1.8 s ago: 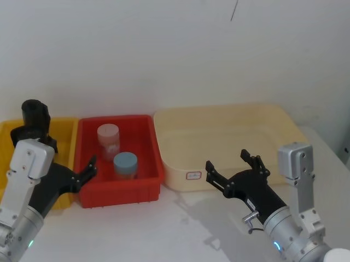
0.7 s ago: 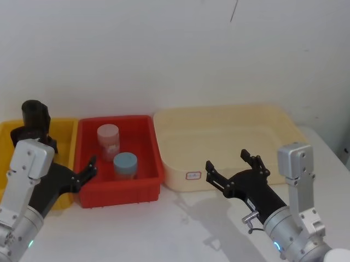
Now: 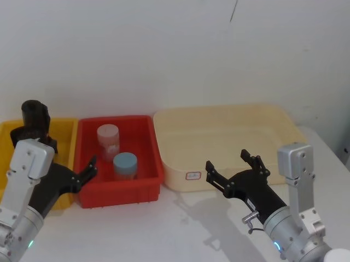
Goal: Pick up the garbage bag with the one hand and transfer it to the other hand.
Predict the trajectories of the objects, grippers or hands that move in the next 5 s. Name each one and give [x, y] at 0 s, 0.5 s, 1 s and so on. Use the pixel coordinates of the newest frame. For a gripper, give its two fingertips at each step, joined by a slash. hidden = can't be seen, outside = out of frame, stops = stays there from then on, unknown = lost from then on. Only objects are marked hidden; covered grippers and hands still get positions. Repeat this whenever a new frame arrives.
black garbage bag roll: [36, 159] [36, 159] [36, 159] [36, 159] [36, 159] [37, 158] [37, 158] [36, 155] [42, 139] [60, 108] [90, 103]
robot's left gripper: [60, 140]/[98, 156] [54, 155]/[91, 171] [27, 163]/[67, 176] outside/[42, 158] [7, 143]/[47, 152] [15, 140]/[53, 148] [23, 140]/[51, 145] [29, 140]/[47, 144] [34, 116]/[52, 120] [48, 74]/[65, 78] [88, 82]/[103, 86]

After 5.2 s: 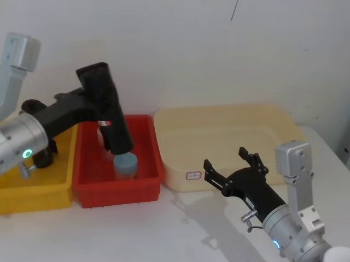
black garbage bag roll: [106, 108] [129, 108] [137, 107] [140, 107] [141, 107] [143, 107] [143, 107] [141, 107] [138, 107] [138, 114] [141, 124]
robot's left gripper: [104, 85]/[118, 90] [130, 85]/[144, 91] [140, 84]/[153, 90] [143, 83]/[156, 90] [143, 83]/[157, 90] [144, 83]/[157, 90] [144, 83]/[157, 90] [144, 83]/[157, 90] [144, 83]/[157, 90] [144, 83]/[157, 90] [138, 80]/[163, 93]
robot's right gripper: [206, 159]/[240, 147] [196, 157]/[229, 140] [180, 159]/[212, 141] [168, 149]/[200, 138] [151, 143]/[183, 135] [135, 135]/[167, 126] [122, 130]/[155, 121] [112, 129]/[146, 119] [114, 127]/[137, 119] [115, 126]/[135, 120] [118, 126]/[138, 120]

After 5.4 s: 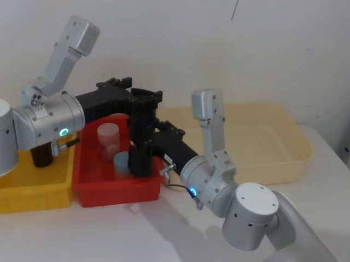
black garbage bag roll: [142, 133] [157, 126] [175, 116] [191, 126] [206, 137] [222, 147] stops
robot's left gripper: [136, 79]/[165, 94] [136, 79]/[165, 94] [136, 79]/[165, 94] [136, 79]/[165, 94] [136, 79]/[165, 94] [127, 87]/[157, 101] [101, 107]/[133, 116] [69, 128]/[103, 133] [55, 139]/[90, 141] [50, 143]/[86, 144] [49, 144]/[85, 145]
robot's right gripper: [131, 121]/[151, 116] [148, 115]/[167, 110] [167, 98]/[186, 95] [199, 70]/[218, 72] [222, 61]/[240, 66] [229, 60]/[247, 65] [228, 59]/[251, 65] [226, 58]/[256, 66] [217, 66]/[247, 69] [193, 83]/[224, 77] [162, 100]/[192, 85]

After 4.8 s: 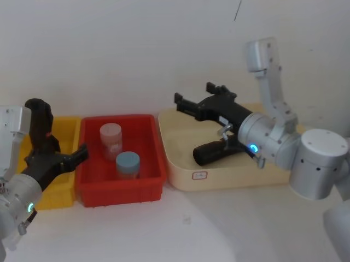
jar with blue lid: [126, 169] [126, 169] [126, 169] [126, 169] [126, 169] [126, 169] [126, 169] [126, 169] [126, 169] [126, 169] [125, 161]
robot's right gripper: [173, 93]/[204, 82] [150, 109]/[179, 92] [139, 121]/[167, 105] [127, 134]/[155, 119] [117, 144]/[145, 127] [112, 153]/[139, 134] [111, 159]/[136, 138] [108, 163]/[133, 141] [109, 166]/[133, 143] [111, 168]/[134, 146] [113, 163]/[129, 148]

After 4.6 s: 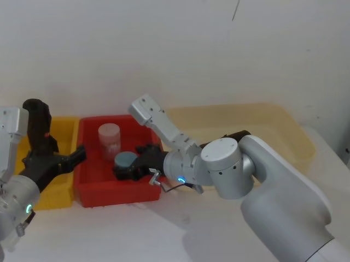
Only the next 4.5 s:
jar with blue lid: [126, 169] [125, 160] [129, 150] [154, 141] [179, 131] [192, 132] [179, 142] stops
robot's right gripper: [111, 168]/[133, 147] [112, 161]/[129, 147] [106, 135]/[125, 122] [125, 79]/[145, 72] [173, 58]/[193, 56] [205, 67]/[231, 68] [204, 66]/[231, 69] [201, 73]/[228, 72] [186, 88]/[213, 79] [178, 94]/[206, 83]

